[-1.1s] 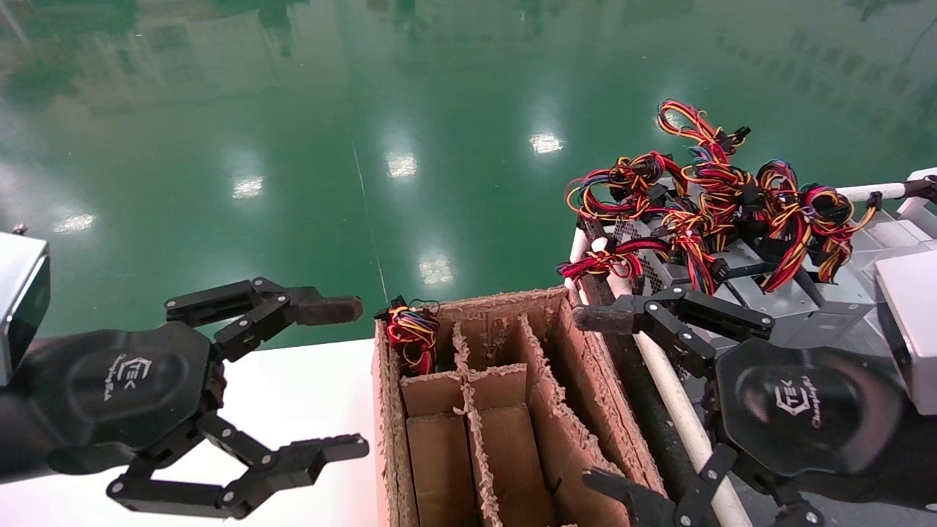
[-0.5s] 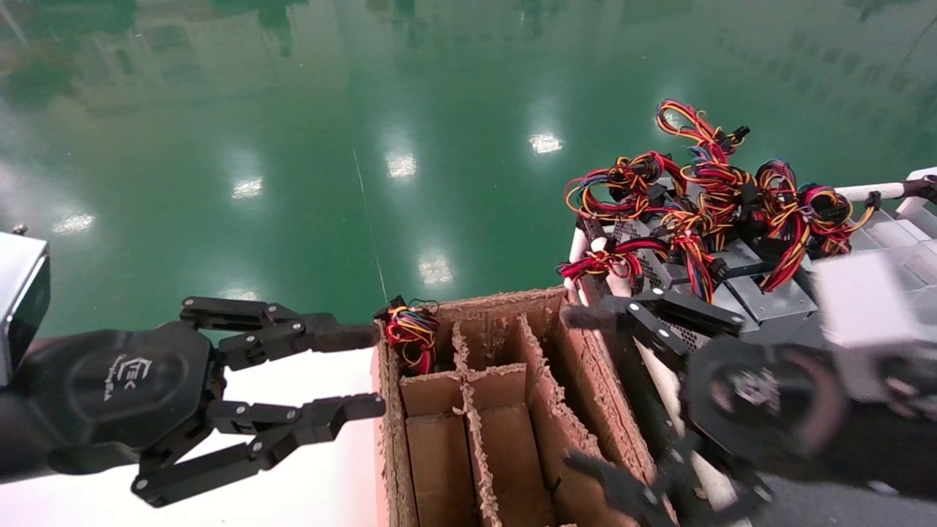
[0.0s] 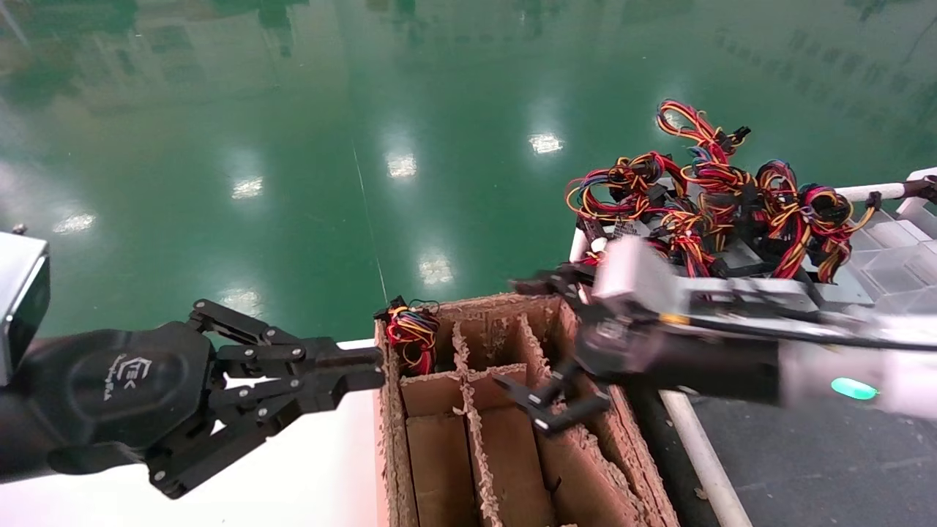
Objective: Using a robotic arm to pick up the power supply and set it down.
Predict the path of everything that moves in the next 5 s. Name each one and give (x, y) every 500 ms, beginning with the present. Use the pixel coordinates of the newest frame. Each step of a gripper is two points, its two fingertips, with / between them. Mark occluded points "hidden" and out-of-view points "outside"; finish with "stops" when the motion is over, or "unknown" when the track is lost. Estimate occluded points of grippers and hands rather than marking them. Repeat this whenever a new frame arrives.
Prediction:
gray power supply with colored cables: (420, 360) (420, 360) (420, 360) (420, 360) (420, 360) (427, 350) (473, 297) (520, 244) (596, 198) (736, 260) (806, 349)
robot's left gripper: (384, 383)/(384, 356) (385, 373)/(385, 365) (385, 377)/(385, 361) (381, 400)/(380, 340) (365, 439)/(366, 313) (354, 456)/(357, 303) stops
robot's right gripper: (485, 382)/(509, 309) (417, 363)/(441, 303) (400, 356)/(423, 298) (399, 353)/(418, 304) (401, 349)/(411, 321) (399, 339)/(402, 331) (404, 308)/(406, 305) (459, 194)/(460, 191) (622, 23)/(624, 20) (823, 56)/(825, 53) (902, 207)/(903, 204)

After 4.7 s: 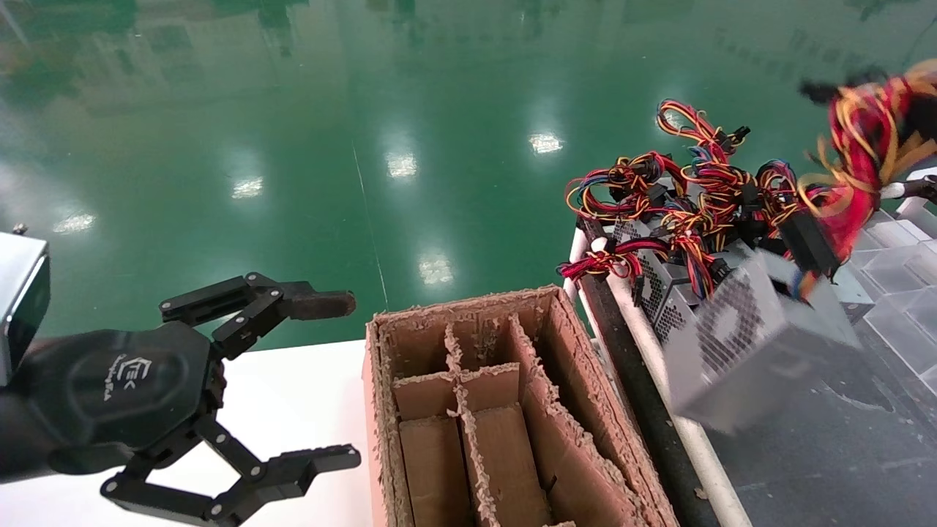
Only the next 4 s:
gray power supply with colored cables: (777, 307) (824, 376) (781, 382) (744, 385) (733, 377) (722, 369) stops
robot's right gripper: (877, 118)/(879, 115) (877, 246)/(878, 243) (793, 272)/(794, 268) (783, 290)/(788, 277) (814, 296)/(830, 259) (849, 235)/(878, 172) (771, 276)/(790, 199) (691, 335)/(703, 246) (624, 403)/(632, 295)

